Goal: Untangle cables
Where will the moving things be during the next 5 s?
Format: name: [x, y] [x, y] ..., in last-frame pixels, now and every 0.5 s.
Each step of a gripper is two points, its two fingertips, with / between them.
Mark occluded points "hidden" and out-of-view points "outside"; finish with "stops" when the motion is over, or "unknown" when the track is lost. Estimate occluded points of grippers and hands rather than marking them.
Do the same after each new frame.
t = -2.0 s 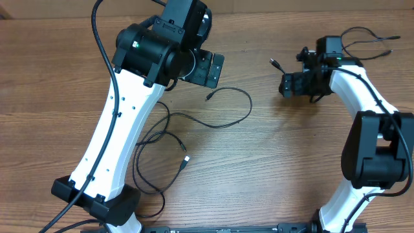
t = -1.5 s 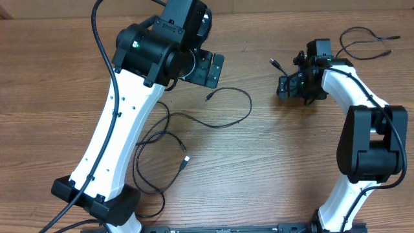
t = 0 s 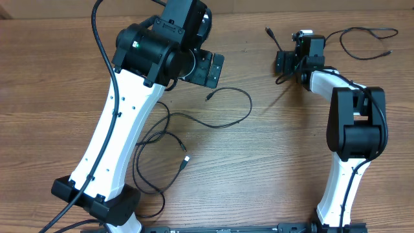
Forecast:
robot's left gripper: [178, 62]/[216, 72] [178, 62]/[216, 72] [178, 62]/[216, 72] [178, 62]/[216, 72] [178, 62]/[216, 72] [172, 70]/[210, 80] [141, 86]/[177, 96] [100, 88]/[136, 88] [89, 89]/[124, 84] [89, 85]/[124, 80] [89, 84]/[124, 80]
robot's right gripper: [279, 59]/[305, 58] [281, 68]/[308, 68] [292, 61]/[323, 62] [270, 69]/[298, 70] [232, 88]/[259, 79] [225, 90]/[253, 80] [226, 88]/[253, 76] [225, 87]/[252, 75] [204, 96]/[228, 89] [161, 129]/[185, 122] [154, 126]/[177, 124]

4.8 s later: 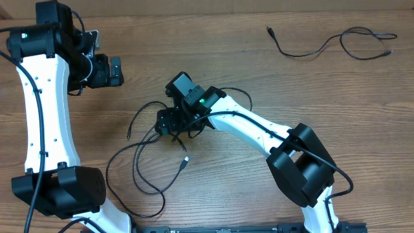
long black cable with metallic plugs: [145, 157] [145, 157] [145, 157] [145, 157] [146, 156] [154, 148] [161, 141] [188, 126] [215, 122] [228, 129] [230, 134]
thin black cable with silver USB plug: [183, 135] [183, 135] [183, 135] [183, 135] [183, 135] [183, 135] [183, 135] [186, 134] [191, 132] stops
robot's right gripper: [158, 129]/[180, 126] [153, 134]/[177, 131] [153, 132]/[176, 130] [157, 133]/[165, 132] [161, 136]/[163, 135] [167, 134]/[167, 134] [181, 109]/[181, 109] [215, 72]/[215, 72] [255, 60]/[255, 60] [243, 72]/[278, 75] [225, 100]/[256, 100]

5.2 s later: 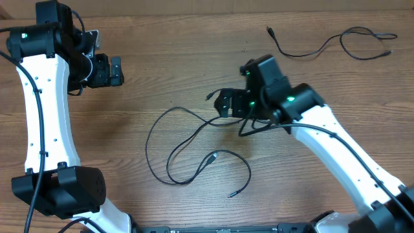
long black cable with metallic plugs: [230, 134] [230, 134] [230, 134] [230, 134] [230, 134] [230, 134] [230, 135] [213, 115] [212, 78] [252, 52] [299, 61]
robot's right gripper: [214, 108]/[244, 109] [188, 137]/[217, 137] [173, 140]/[202, 140] [178, 134]/[204, 144] [174, 137]/[197, 146] [180, 138]/[196, 144] [187, 139]/[187, 139] [183, 113]/[183, 113] [218, 51]/[218, 51] [247, 43]/[247, 43] [295, 36]/[295, 36]

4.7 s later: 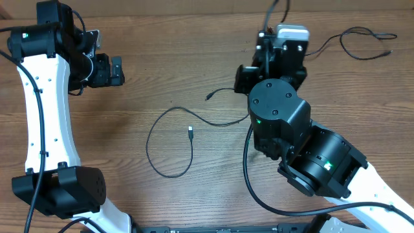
long black cable with metallic plugs: [275, 49] [315, 69] [332, 80] [296, 64] [321, 65] [342, 72] [364, 76] [367, 81] [369, 89] [370, 93] [370, 93]
robot's right gripper: [267, 39]/[267, 39] [321, 31]/[321, 31] [347, 30]/[347, 30] [314, 25]/[314, 25] [383, 40]/[383, 40] outside outside outside outside outside [396, 98]/outside

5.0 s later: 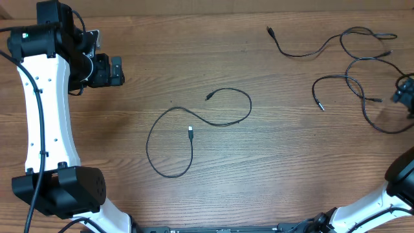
robot's right gripper: [396, 98]/outside [380, 112]/[409, 130] [364, 132]/[392, 150] [366, 131]/[393, 148] [369, 125]/[397, 141] [382, 106]/[411, 122] [378, 106]/[406, 121] [396, 94]/outside [380, 111]/[410, 125] [370, 121]/[400, 135] [368, 122]/[398, 135]

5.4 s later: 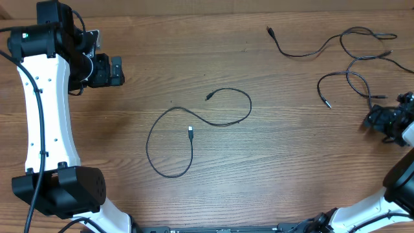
long black cable with metallic plugs: [373, 88] [373, 85] [374, 80] [375, 75] [375, 69] stops
robot's right gripper: [369, 117]/[398, 130] [372, 110]/[401, 123] [374, 105]/[403, 117] [376, 99]/[405, 110] [379, 92]/[408, 102] [379, 92]/[408, 102] [389, 71]/outside [295, 66]/[326, 62] [246, 105]/[270, 86] [233, 110]/[253, 88] [231, 112]/[250, 92]

